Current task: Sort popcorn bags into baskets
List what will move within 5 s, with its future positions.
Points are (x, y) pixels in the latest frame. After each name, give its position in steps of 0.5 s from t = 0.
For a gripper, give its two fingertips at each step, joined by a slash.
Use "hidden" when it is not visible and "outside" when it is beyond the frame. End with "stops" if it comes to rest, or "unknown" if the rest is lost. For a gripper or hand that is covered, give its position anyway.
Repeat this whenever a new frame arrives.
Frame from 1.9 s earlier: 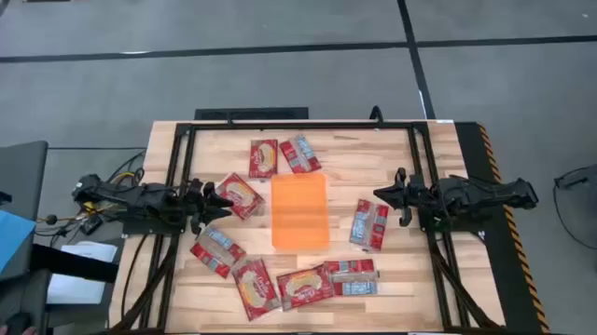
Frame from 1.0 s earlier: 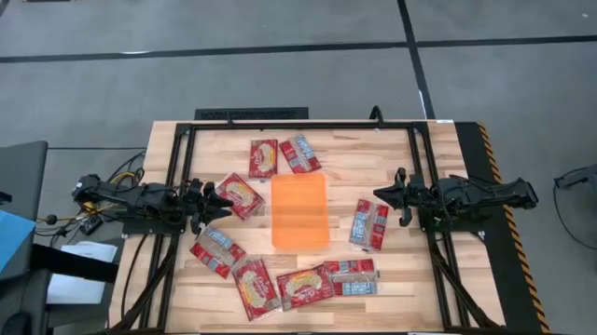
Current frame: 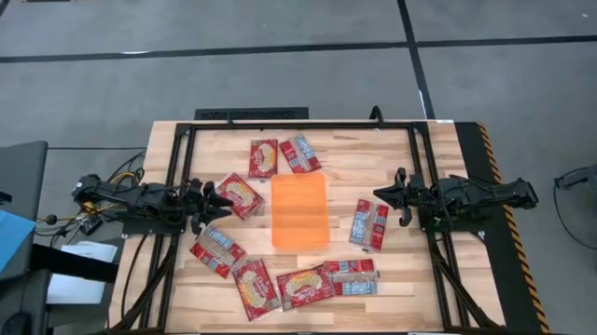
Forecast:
robot's left gripper: (234, 203)/(231, 212) (232, 187)/(232, 192) (223, 166)/(222, 169) (238, 168)/(240, 174) (217, 162)/(221, 169) (194, 172)/(210, 173) (218, 202)/(231, 197) (225, 201)/(234, 194) (226, 200)/(226, 200) (237, 195)/(237, 195) (237, 187)/(237, 187)
robot's right gripper: (374, 194)/(374, 192) (374, 194)/(374, 192) (374, 194)/(374, 192) (380, 183)/(380, 181) (387, 171)/(385, 170) (369, 175)/(373, 167) (356, 183)/(362, 177) (355, 183)/(362, 178) (356, 181)/(362, 176) (355, 179)/(360, 175) (355, 172)/(359, 168)

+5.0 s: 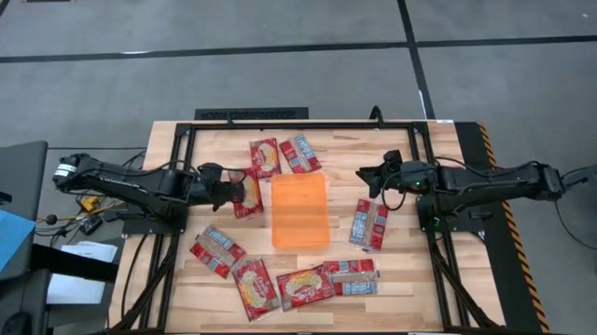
red popcorn bag: (245, 192) (253, 189) (271, 195) (298, 210) (298, 219) (297, 222) (296, 223) (294, 223) stops
robot's left gripper: (237, 187)/(237, 187) (243, 182)/(243, 182) (264, 187)/(264, 187) (294, 201)/(294, 201) (302, 210)/(302, 210) (301, 212)/(301, 212) (301, 213)/(301, 213) (298, 215)/(298, 216) (295, 198)/(294, 208) (261, 135)/(268, 142) (245, 158)/(258, 159)
robot's right gripper: (355, 172)/(359, 168) (364, 156)/(367, 153) (370, 151)/(373, 149) (371, 154)/(374, 151) (371, 154)/(375, 152) (371, 154)/(375, 152) (371, 154)/(375, 152) (371, 155)/(375, 152) (370, 156)/(374, 153) (372, 159)/(376, 156) (365, 163)/(375, 157)

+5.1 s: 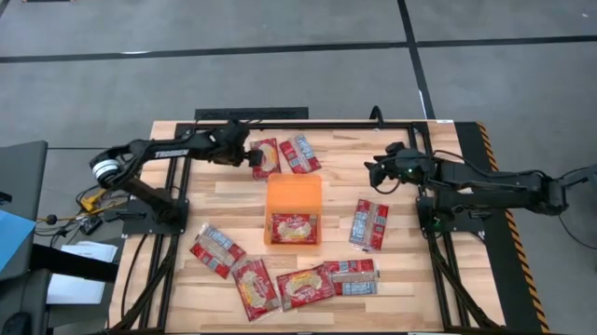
red popcorn bag: (265, 159) (276, 154) (278, 154) (277, 155) (279, 155) (279, 154) (273, 154) (267, 154) (262, 167) (262, 172) (266, 171)
robot's left gripper: (244, 159)/(258, 160) (263, 165)/(274, 164) (270, 159)/(274, 159) (246, 156)/(262, 154) (263, 157)/(276, 151) (267, 157)/(267, 157) (270, 151)/(270, 151) (265, 142)/(265, 142) (261, 159)/(261, 159) (238, 159)/(248, 165) (250, 169)/(262, 176)
robot's right gripper: (364, 163)/(373, 157) (363, 164)/(372, 158) (362, 164)/(372, 158) (359, 165)/(368, 158) (356, 165)/(366, 159) (356, 164)/(365, 158) (342, 152)/(346, 148) (354, 144)/(358, 140) (356, 145)/(360, 141) (345, 163)/(352, 156) (344, 165)/(352, 157)

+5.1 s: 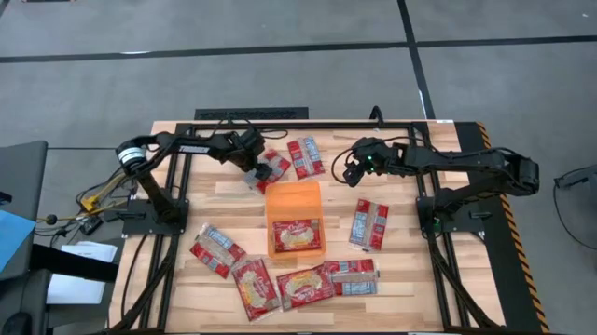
red popcorn bag: (267, 171) (266, 165) (271, 166) (288, 182) (289, 195) (294, 206) stops
robot's left gripper: (251, 172)/(261, 178) (252, 170)/(252, 170) (259, 146)/(259, 146) (281, 167)/(281, 167) (285, 182)/(285, 182) (287, 184)/(289, 190) (282, 138)/(293, 145) (274, 145)/(285, 146) (268, 153)/(279, 154) (269, 157)/(280, 158) (281, 164)/(291, 164)
robot's right gripper: (344, 165)/(352, 157) (345, 164)/(352, 157) (345, 164)/(352, 157) (348, 158)/(355, 152) (349, 158)/(356, 152) (349, 160)/(356, 153) (340, 147)/(349, 142) (332, 155)/(338, 153) (314, 161)/(318, 159) (316, 150)/(319, 147) (317, 164)/(320, 161)

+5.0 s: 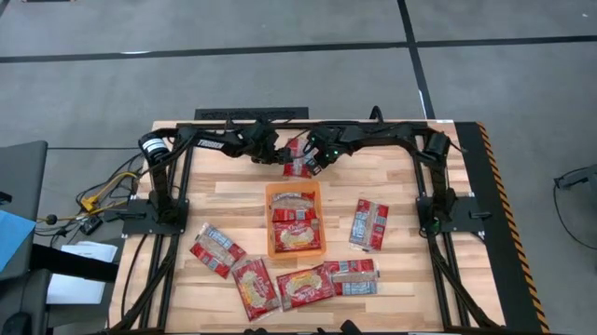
red and blue popcorn bag: (298, 158) (297, 159) (297, 159) (302, 156) (306, 155) (302, 157) (296, 160) (296, 162) (298, 156) (298, 156) (296, 189)
robot's left gripper: (281, 164)/(291, 164) (282, 163)/(292, 163) (285, 163)/(288, 163) (291, 158)/(291, 158) (303, 141)/(303, 141) (281, 141)/(286, 142) (281, 154)/(292, 155) (285, 158)/(290, 159) (289, 158)/(289, 158) (291, 145)/(291, 145) (282, 204)/(282, 204)
robot's right gripper: (317, 164)/(320, 161) (302, 166)/(304, 163) (302, 162)/(304, 160) (315, 140)/(318, 137) (343, 124)/(346, 120) (334, 144)/(337, 142) (316, 154)/(319, 153) (311, 157)/(313, 155) (320, 141)/(323, 139) (353, 127)/(355, 124) (361, 129)/(364, 126)

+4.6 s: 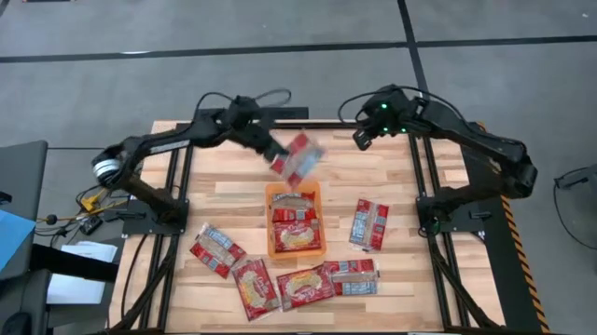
red and blue popcorn bag: (298, 160) (296, 196) (295, 233) stops
red and blue popcorn bag: (217, 251) (217, 251) (217, 251) (217, 251) (217, 251) (217, 251) (219, 254) (222, 257) (228, 245) (237, 232) (243, 226)
robot's left gripper: (289, 154)/(289, 154) (284, 208)/(284, 208) (291, 225)/(291, 225) (291, 224)/(291, 228) (244, 222)/(244, 234) (221, 236)/(220, 248) (228, 239)/(225, 251) (224, 248)/(224, 249) (230, 236)/(230, 236) (244, 219)/(244, 219) (239, 201)/(241, 206)

